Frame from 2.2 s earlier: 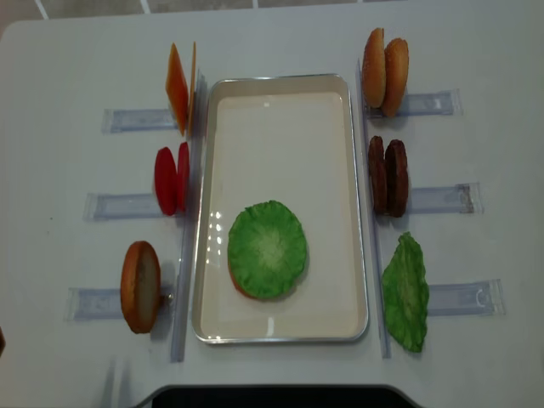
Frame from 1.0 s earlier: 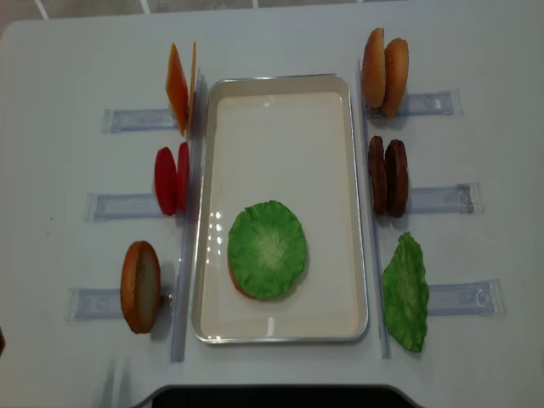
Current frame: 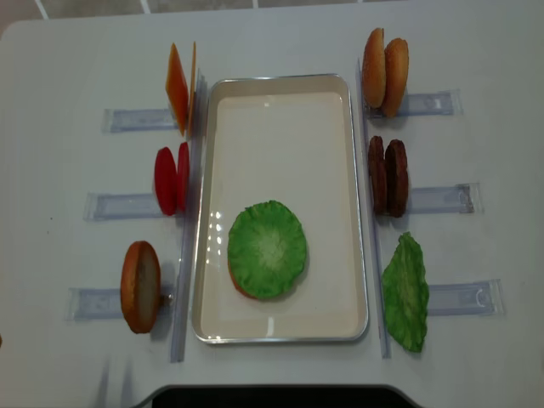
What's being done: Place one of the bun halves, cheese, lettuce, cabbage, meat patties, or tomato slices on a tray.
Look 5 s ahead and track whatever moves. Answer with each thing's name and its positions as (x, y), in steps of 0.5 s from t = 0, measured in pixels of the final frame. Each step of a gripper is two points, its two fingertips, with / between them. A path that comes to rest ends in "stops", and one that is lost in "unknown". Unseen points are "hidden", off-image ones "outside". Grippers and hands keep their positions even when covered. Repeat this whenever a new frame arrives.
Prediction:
robot's left gripper: outside outside outside outside/(28, 192) (33, 153)/(68, 148) (52, 136)/(86, 132) (87, 129)/(123, 125) (156, 150)/(191, 149) (173, 165)/(207, 165) (165, 164)/(198, 165) (168, 161)/(201, 162)

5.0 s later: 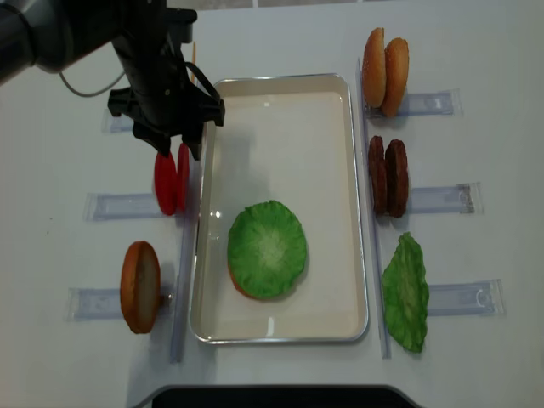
red tomato slice: (183, 177) (183, 177) (183, 177) (183, 177) (182, 177) (181, 178) (181, 172) (187, 163) (197, 161) (199, 176) (191, 208)
robot's left gripper: (168, 161)/(201, 162) (172, 174)/(205, 175) (170, 179)/(203, 181) (169, 179)/(201, 181) (172, 181)/(192, 183) (177, 182)/(182, 183) (177, 184)/(182, 185) (169, 157)/(174, 157) (178, 156)/(183, 156) (216, 170)/(222, 170) (183, 212)/(189, 213)

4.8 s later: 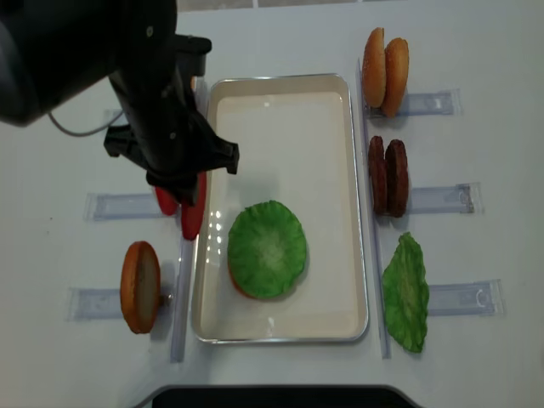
red tomato slice: (194, 198) (189, 222) (234, 213) (250, 213) (256, 190) (255, 219) (261, 234) (265, 238) (265, 238) (265, 241) (264, 244)
robot's left gripper: (194, 204)/(199, 204) (186, 228)/(192, 228) (238, 220)/(243, 220) (258, 222)/(263, 221) (262, 201)/(265, 199) (260, 227)/(263, 225) (269, 247)/(272, 245) (273, 244)/(275, 243) (273, 245)/(276, 243) (275, 251)/(277, 250) (272, 251)/(278, 248)

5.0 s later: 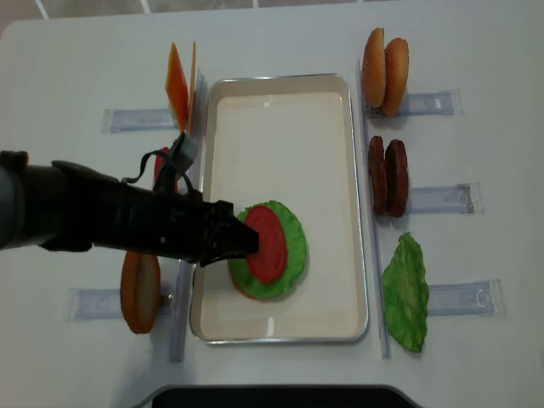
red tomato slice: (264, 244) (262, 247) (260, 250) (258, 254) stops
robot's left gripper: (272, 251)/(278, 248) (264, 259)/(284, 245) (248, 259)/(278, 241) (228, 232)/(261, 216) (133, 196)/(167, 196) (32, 187)/(68, 184) (6, 178)/(43, 176) outside outside outside outside

